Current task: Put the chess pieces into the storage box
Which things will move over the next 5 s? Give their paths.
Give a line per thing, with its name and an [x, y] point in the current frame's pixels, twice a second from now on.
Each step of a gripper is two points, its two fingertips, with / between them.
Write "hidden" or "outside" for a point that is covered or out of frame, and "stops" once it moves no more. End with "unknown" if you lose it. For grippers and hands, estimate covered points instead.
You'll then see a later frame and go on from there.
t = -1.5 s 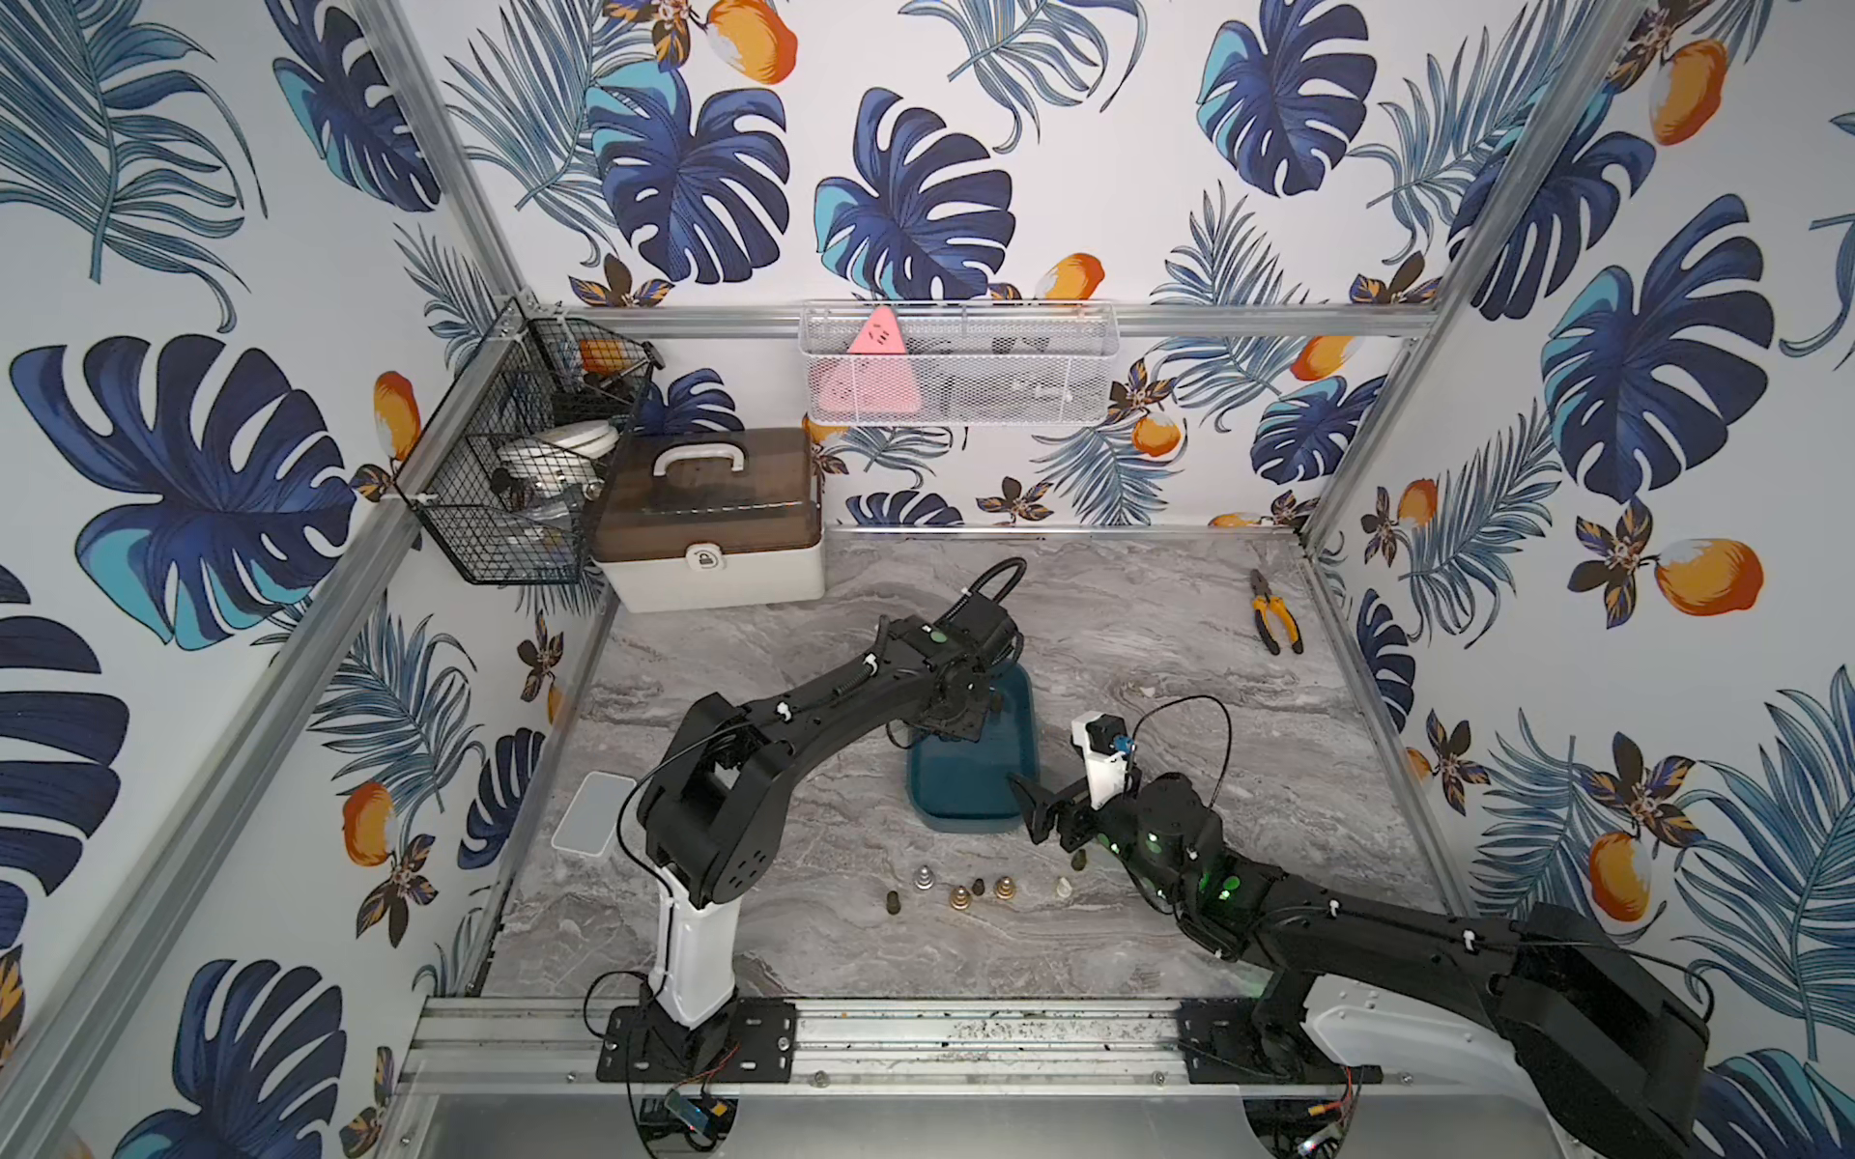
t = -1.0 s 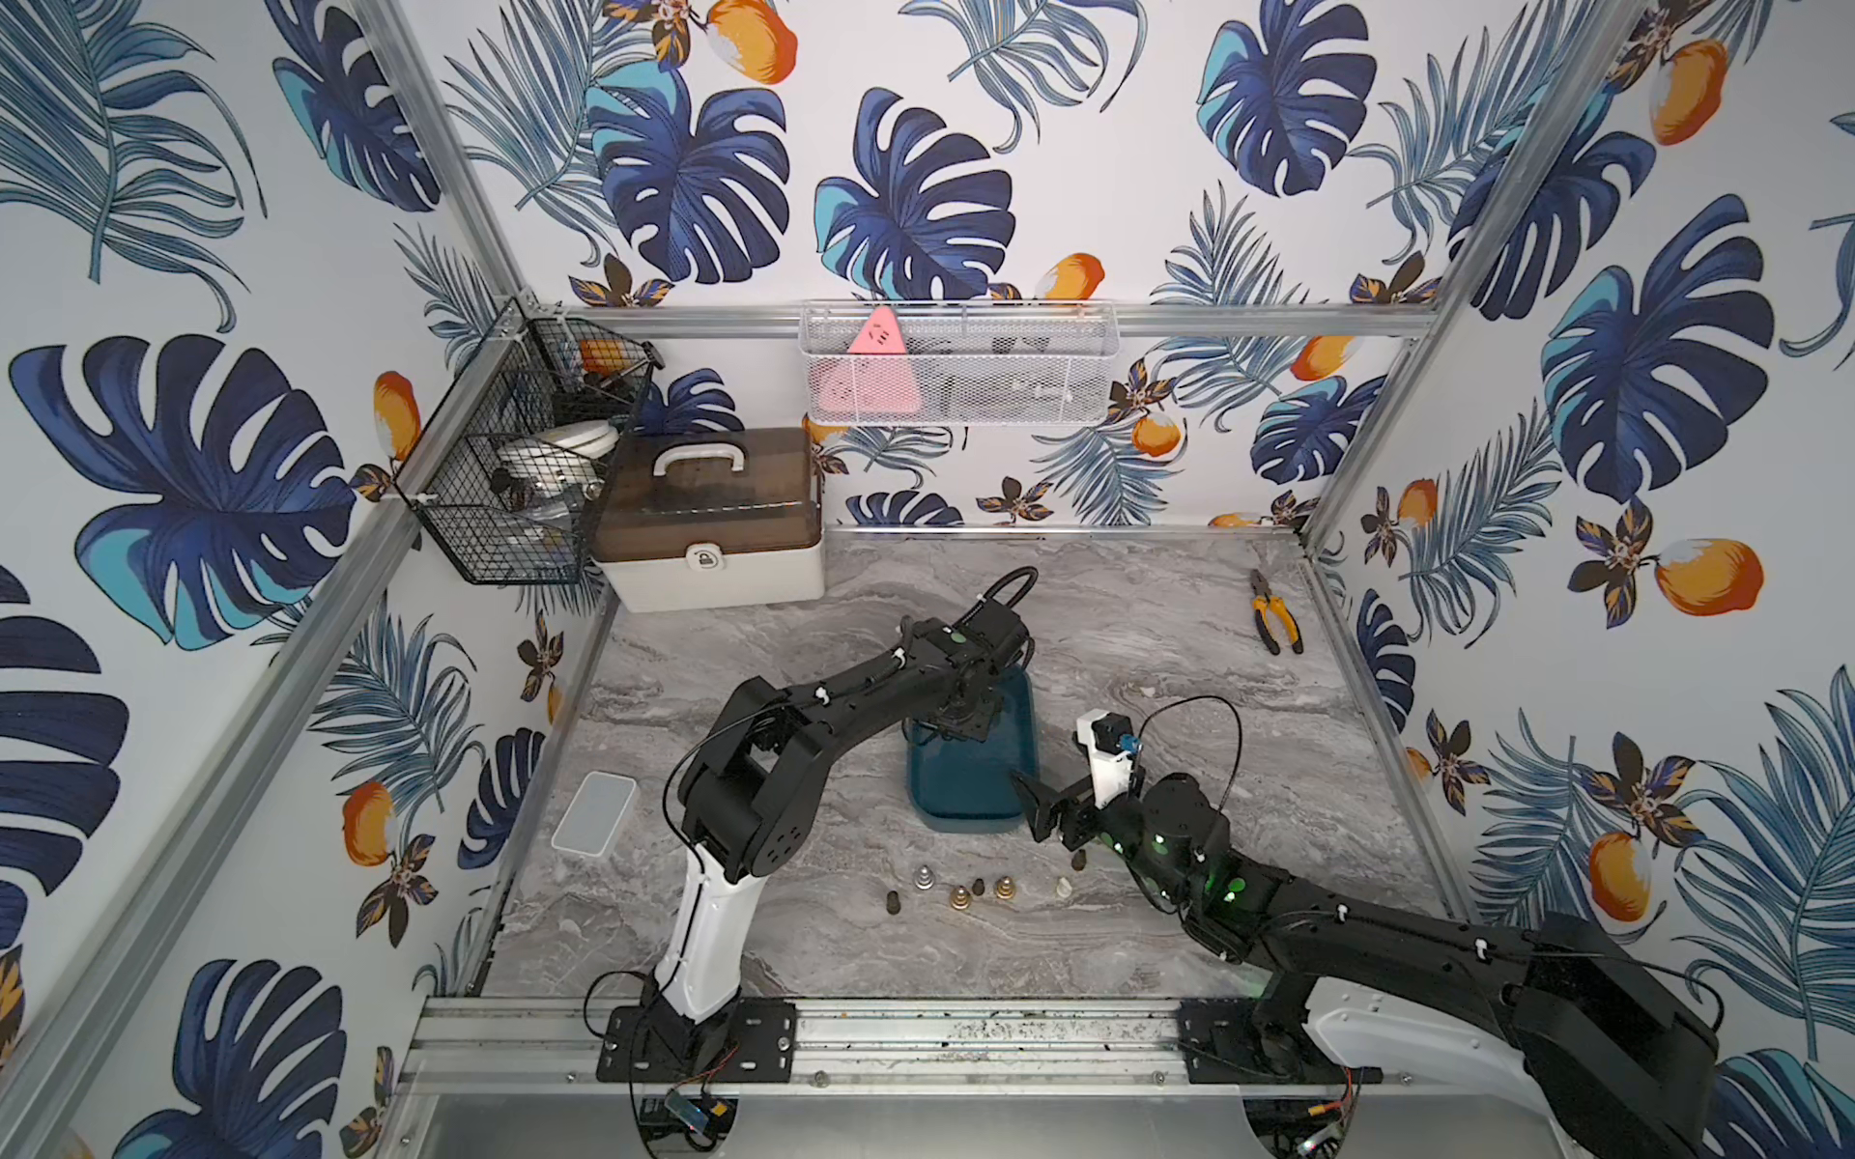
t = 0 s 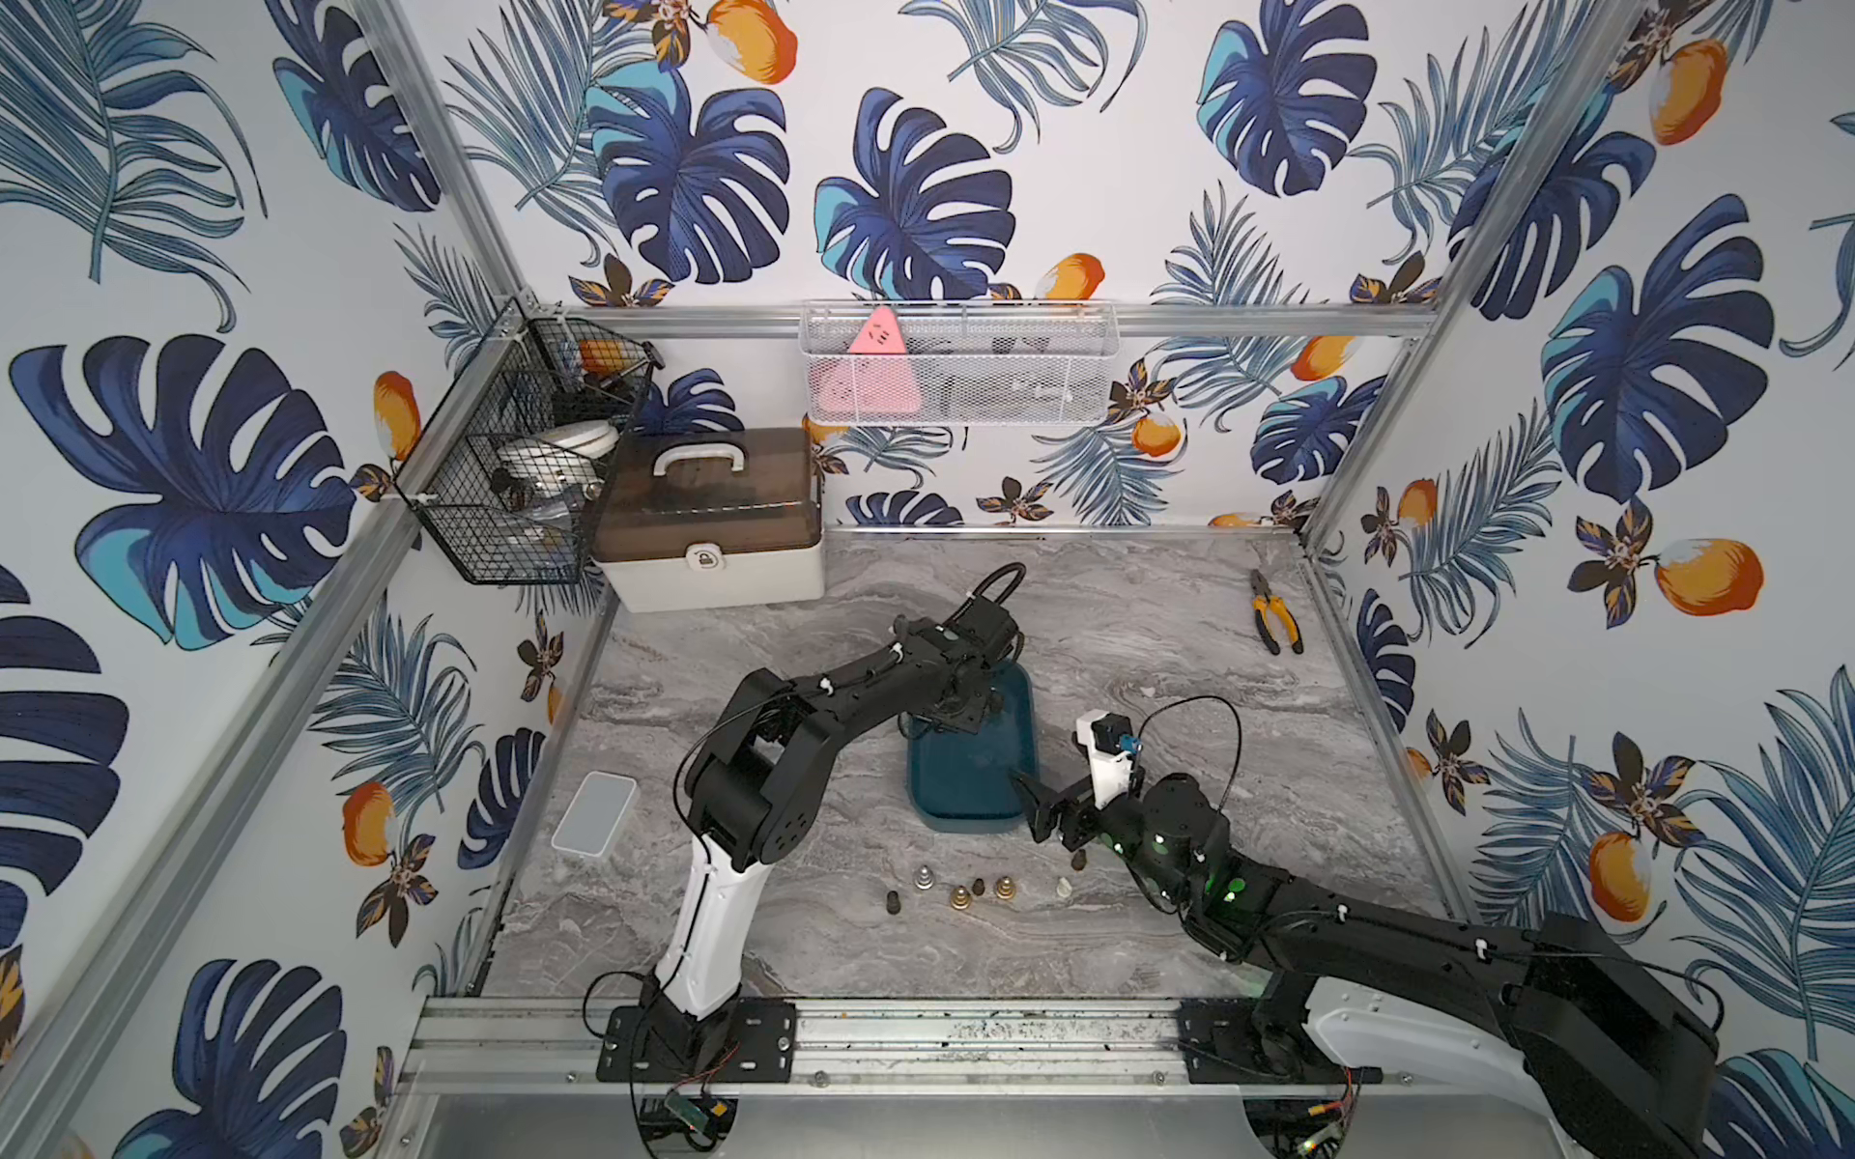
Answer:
robot's left gripper: [938, 711]/[948, 715] [942, 714]/[952, 717] [944, 718]/[958, 722] [940, 718]/[961, 725] [937, 693]/[968, 702] [880, 770]/[915, 777] [880, 853]/[916, 863] [869, 883]/[903, 891] [880, 888]/[907, 894] stops
robot's right gripper: [1011, 772]/[1072, 738] [1010, 772]/[1071, 737] [1009, 772]/[1070, 737] [1009, 772]/[1070, 737] [1007, 771]/[1068, 737] [997, 790]/[1051, 746] [984, 814]/[1033, 768] stops

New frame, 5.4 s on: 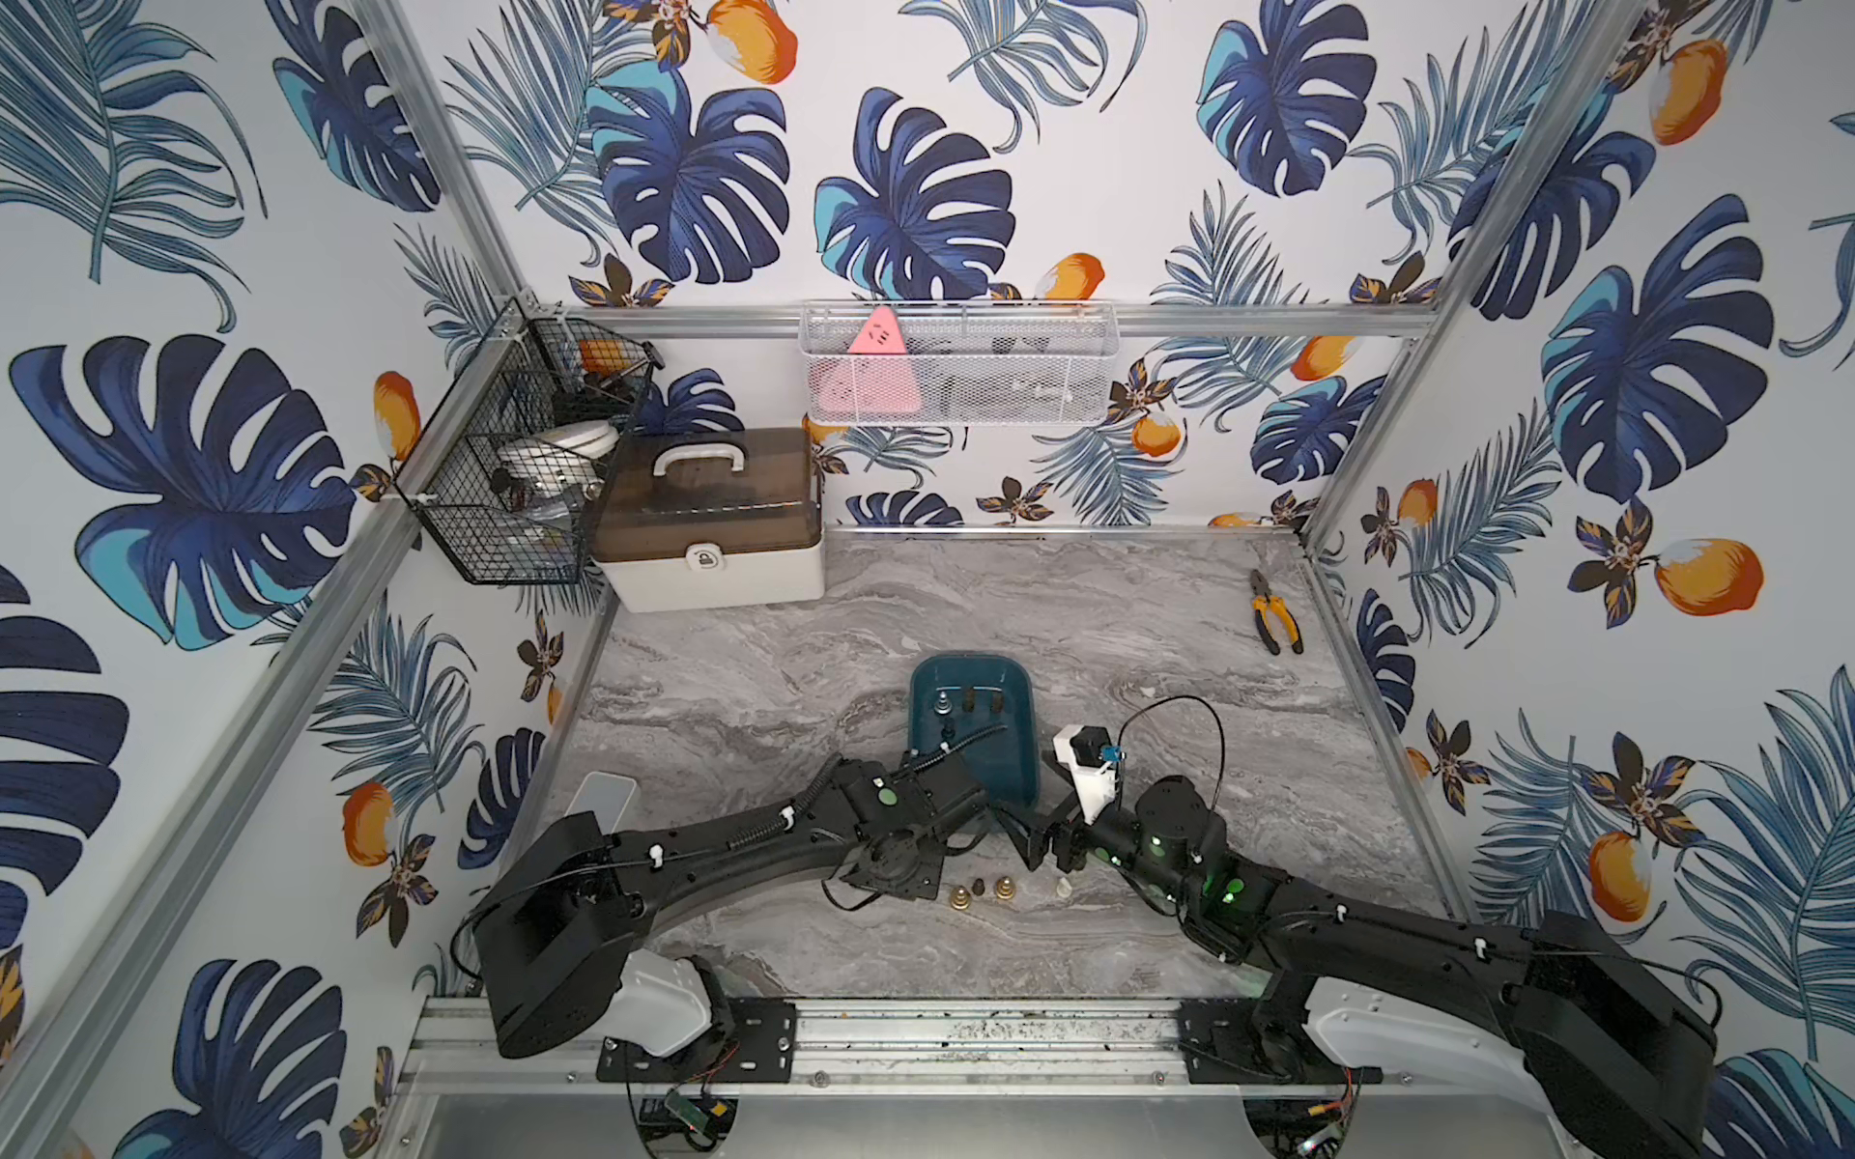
robot's left gripper: [895, 872]/[907, 875] [948, 724]/[960, 727] [982, 709]/[992, 713] [976, 708]/[986, 711] [971, 715]/[981, 719] [970, 719]/[980, 723] [964, 706]/[991, 715] [933, 683]/[971, 693] [903, 776]/[936, 793] [913, 779]/[960, 820] [920, 785]/[972, 843]
robot's right gripper: [991, 803]/[1042, 757] [1019, 784]/[1078, 746] [1029, 779]/[1090, 743] [1030, 780]/[1091, 745] [1029, 781]/[1090, 746] [1029, 781]/[1090, 746] [1027, 779]/[1088, 744] [1040, 706]/[1104, 699] [1071, 779]/[1109, 777] [1053, 822]/[1086, 817] [1053, 825]/[1078, 821]

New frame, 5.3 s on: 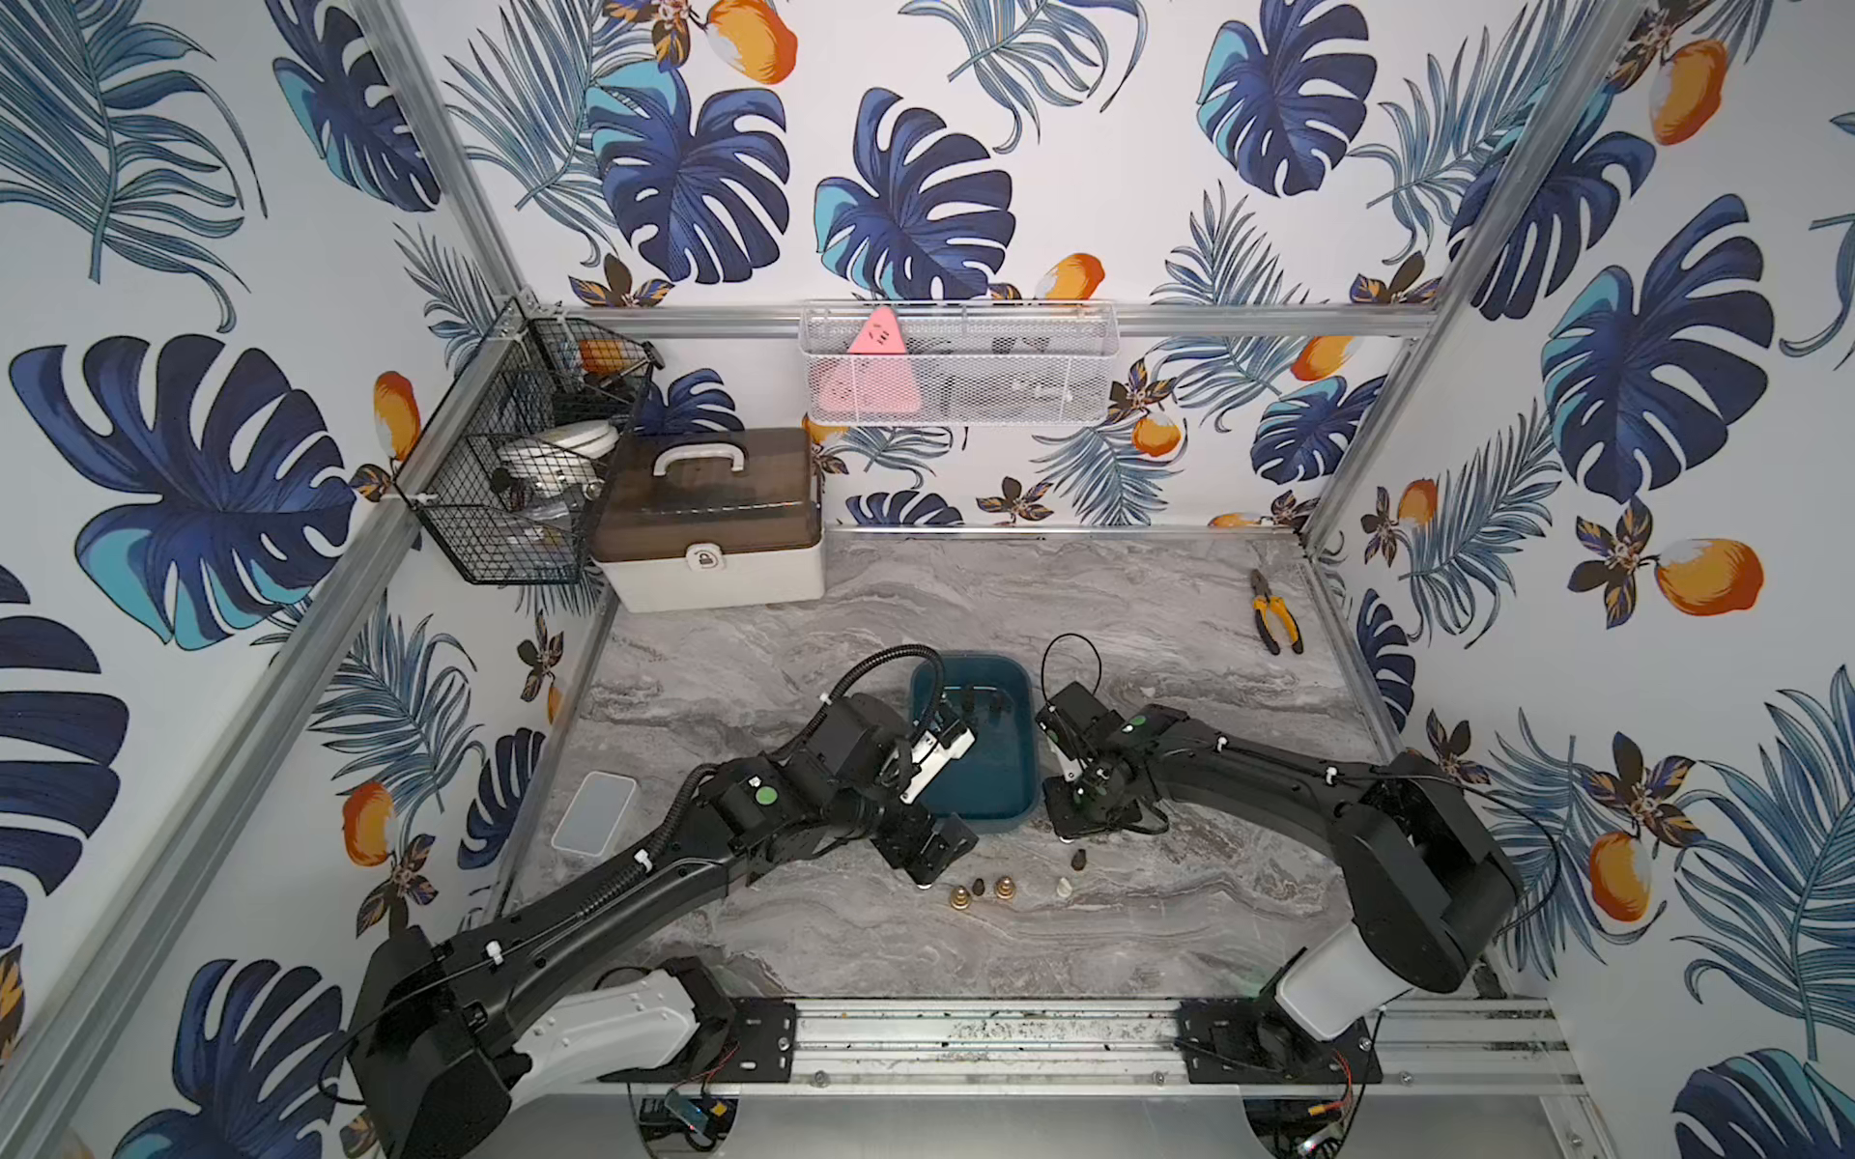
robot's left gripper: [923, 786]/[975, 844] [922, 788]/[974, 845] [916, 774]/[971, 830] [884, 751]/[947, 797] [881, 750]/[944, 795] [880, 749]/[944, 794] [880, 750]/[943, 795] [879, 750]/[943, 794] [879, 750]/[943, 794] [878, 749]/[940, 790] [871, 781]/[917, 796]
robot's right gripper: [1057, 827]/[1079, 824] [1062, 826]/[1072, 824] [1055, 774]/[1065, 772] [985, 718]/[994, 716] [988, 717]/[997, 714] [988, 719]/[997, 716] [991, 721]/[1001, 718] [990, 718]/[1001, 715] [986, 719]/[1005, 713] [983, 692]/[1011, 685] [1007, 775]/[1039, 757]

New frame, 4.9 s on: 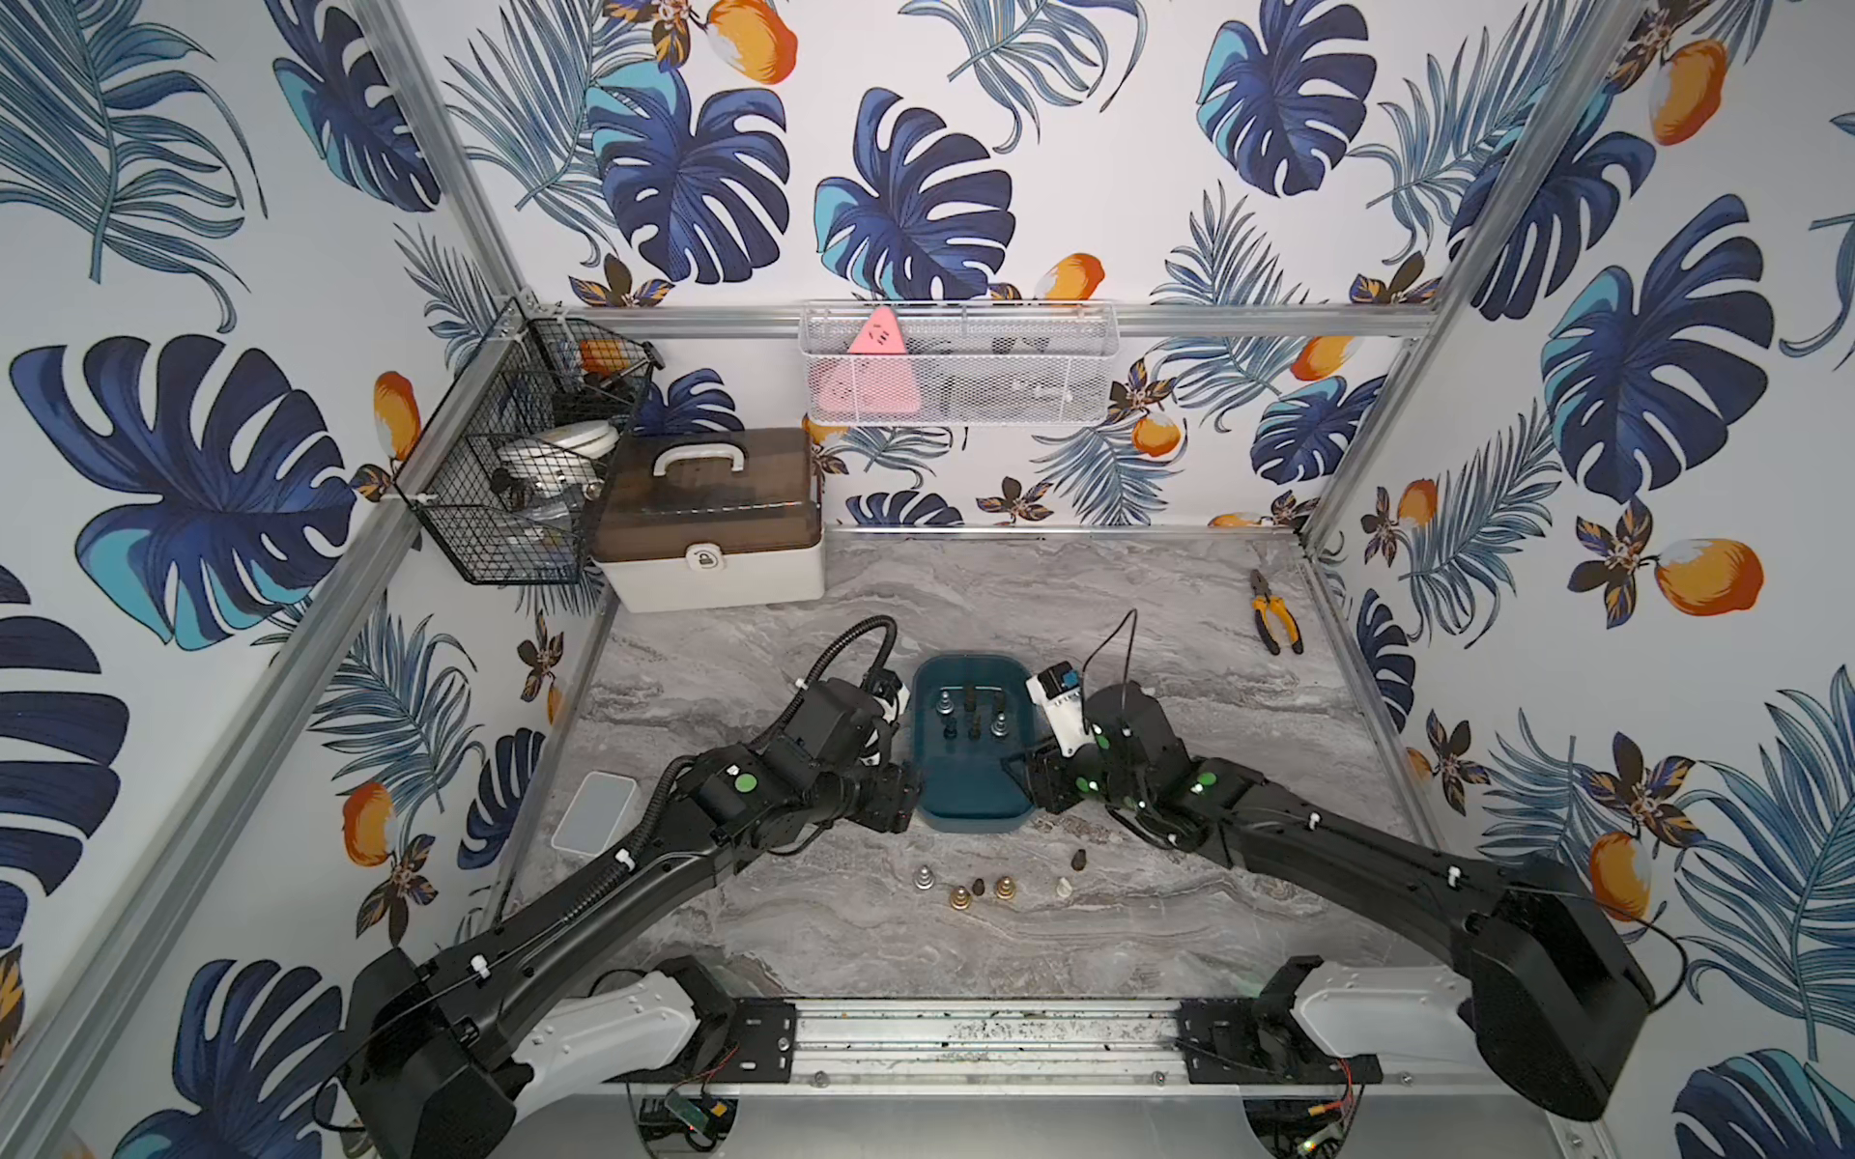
robot's left gripper: [875, 769]/[926, 788] [893, 828]/[926, 841] [901, 851]/[937, 867] [907, 858]/[938, 872] [916, 859]/[936, 869] [919, 864]/[934, 871] [915, 863]/[936, 873] [918, 869]/[934, 877] [924, 860]/[935, 866] [926, 761]/[938, 765] [950, 750]/[960, 755]
robot's right gripper: [1002, 762]/[1034, 747] [1005, 817]/[1032, 789] [1012, 809]/[1047, 770] [1017, 803]/[1058, 762] [1015, 799]/[1056, 759] [1013, 795]/[1057, 755] [1011, 797]/[1055, 756] [1010, 795]/[1056, 756] [1011, 793]/[1057, 753] [1024, 787]/[1073, 749] [1022, 788]/[1072, 752]

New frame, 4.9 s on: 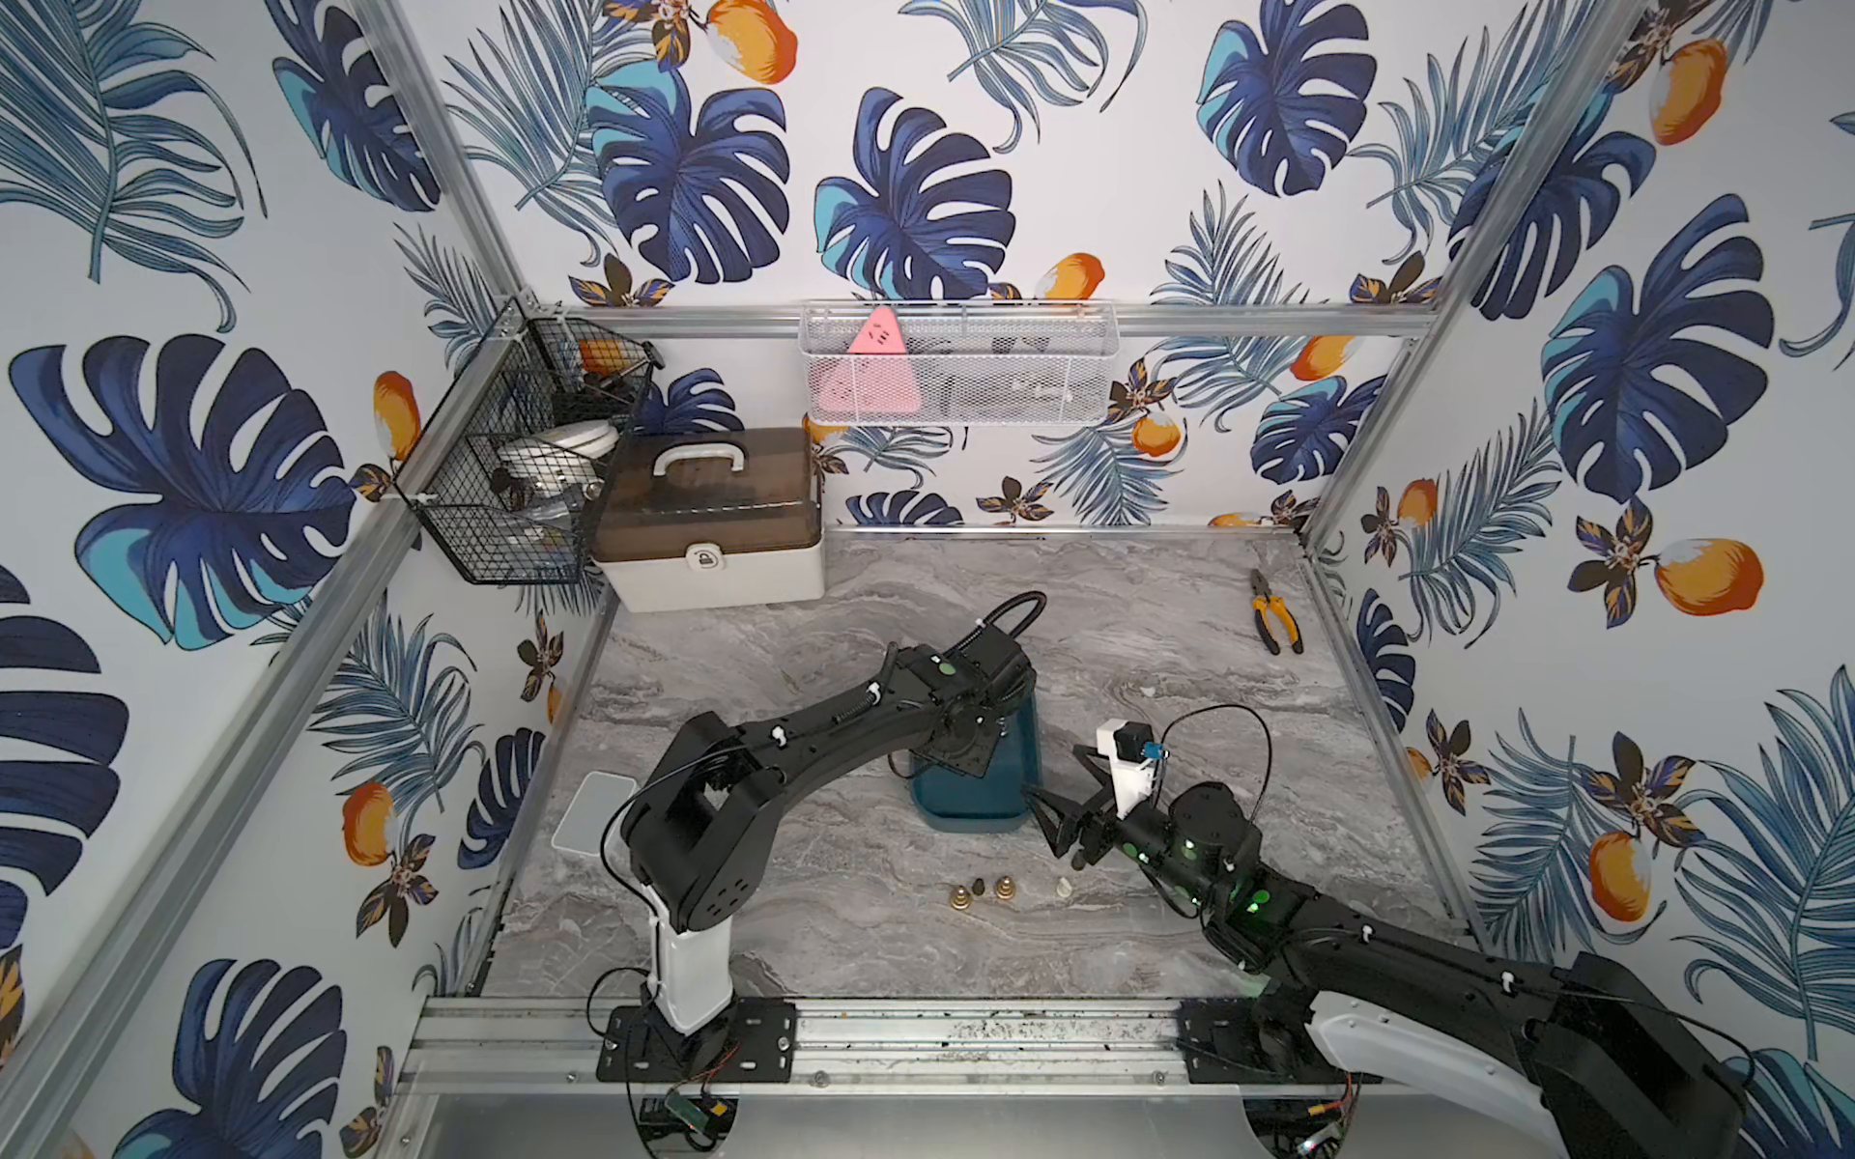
robot's left gripper: [950, 750]/[960, 754] [947, 754]/[956, 759] [946, 754]/[956, 759] [940, 753]/[960, 761] [934, 716]/[967, 729] [893, 748]/[930, 765] [892, 812]/[940, 850] [915, 834]/[962, 883] stops
robot's right gripper: [1023, 788]/[1073, 751] [1022, 788]/[1072, 751] [1021, 788]/[1072, 752] [1021, 788]/[1072, 751] [1009, 772]/[1062, 739] [1002, 802]/[1035, 788] [1001, 890]/[1030, 873] [992, 893]/[1021, 876] stops

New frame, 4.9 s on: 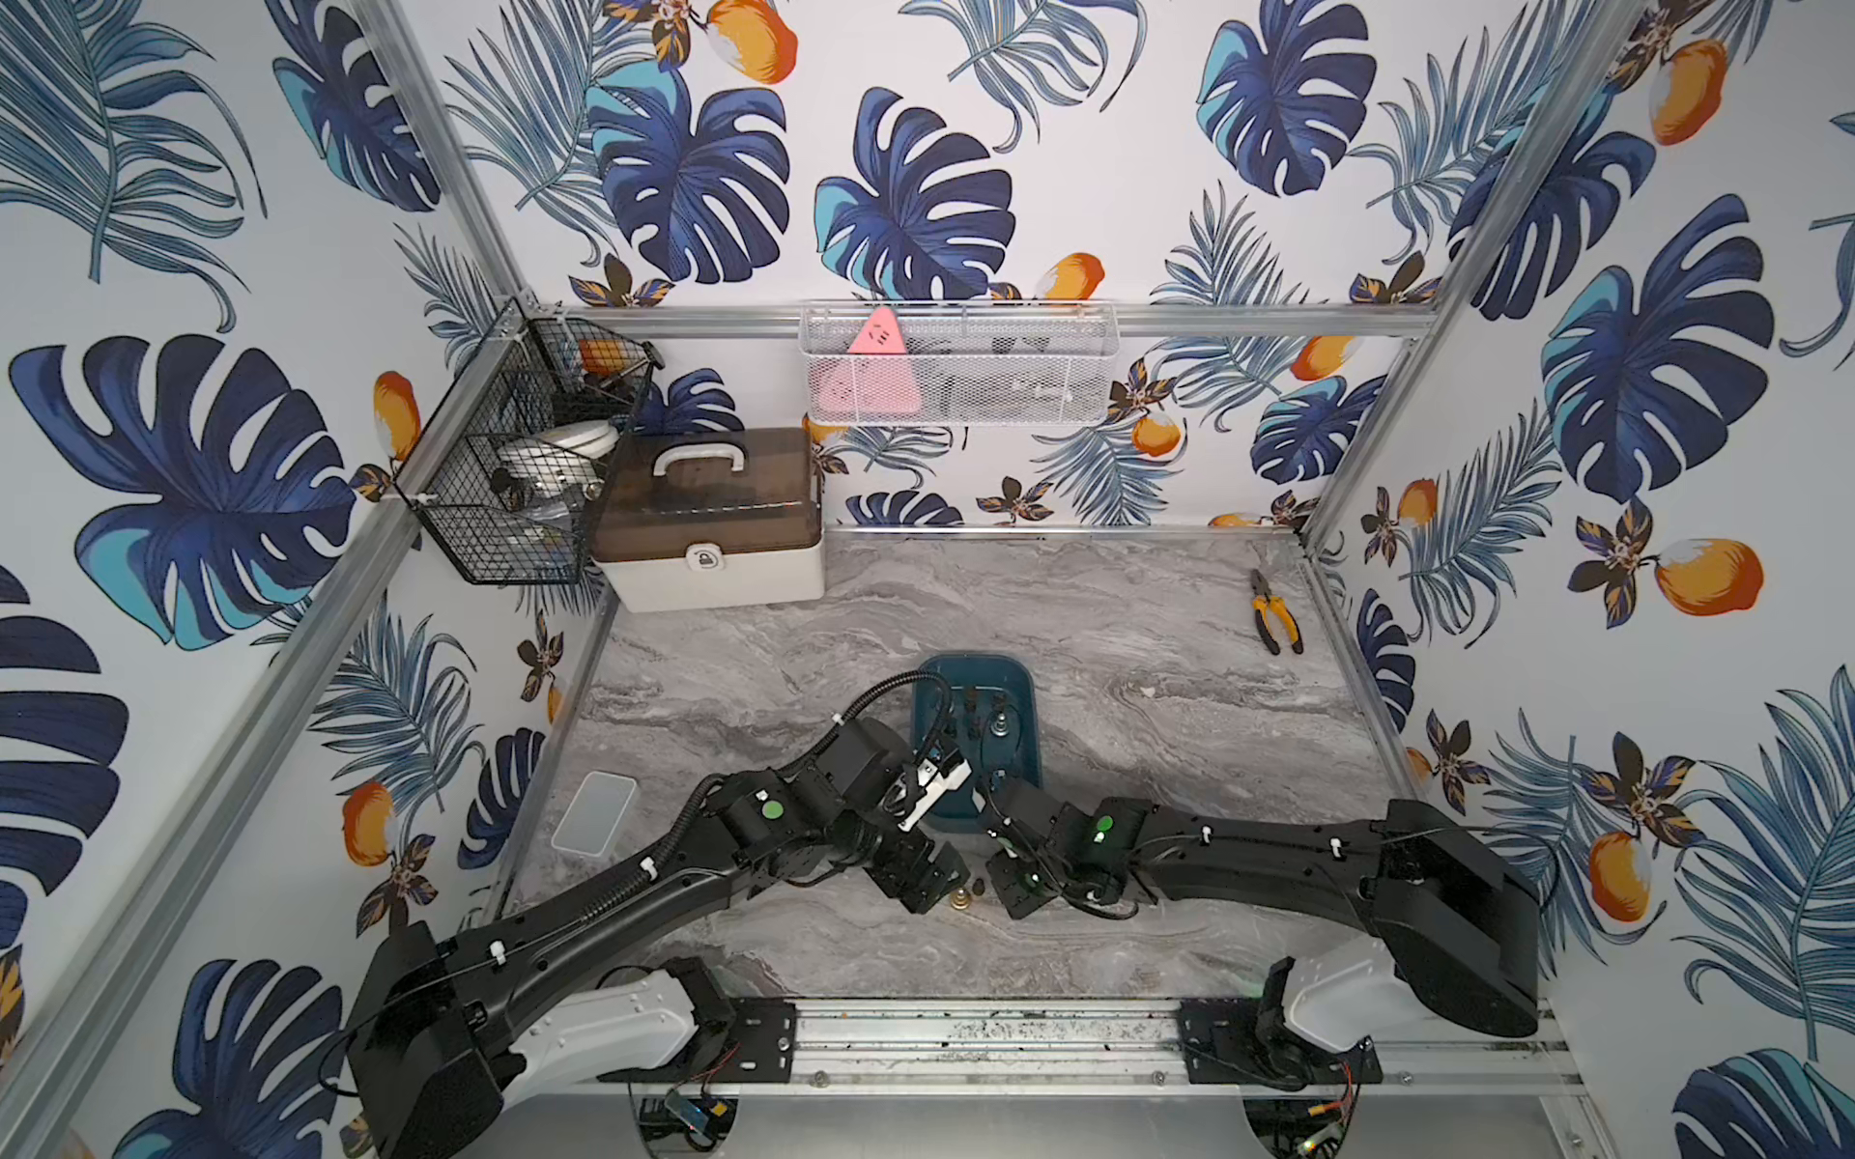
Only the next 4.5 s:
gold chess piece: hidden hidden [988, 808] hidden hidden hidden hidden [977, 762] hidden hidden
robot's left gripper: [916, 828]/[966, 880] [914, 823]/[965, 876] [870, 774]/[925, 803] [866, 766]/[922, 798] [866, 767]/[921, 799] [865, 768]/[921, 799] [864, 767]/[920, 799] [868, 760]/[924, 793] [965, 758]/[1011, 812] [994, 802]/[1030, 877]
robot's right gripper: [998, 881]/[1012, 872] [999, 873]/[1009, 868] [991, 765]/[1001, 761] [968, 739]/[978, 736] [972, 746]/[981, 742] [972, 752]/[982, 748] [967, 756]/[987, 747] [963, 725]/[994, 713] [1041, 749]/[1076, 745] [1074, 821]/[1105, 820]

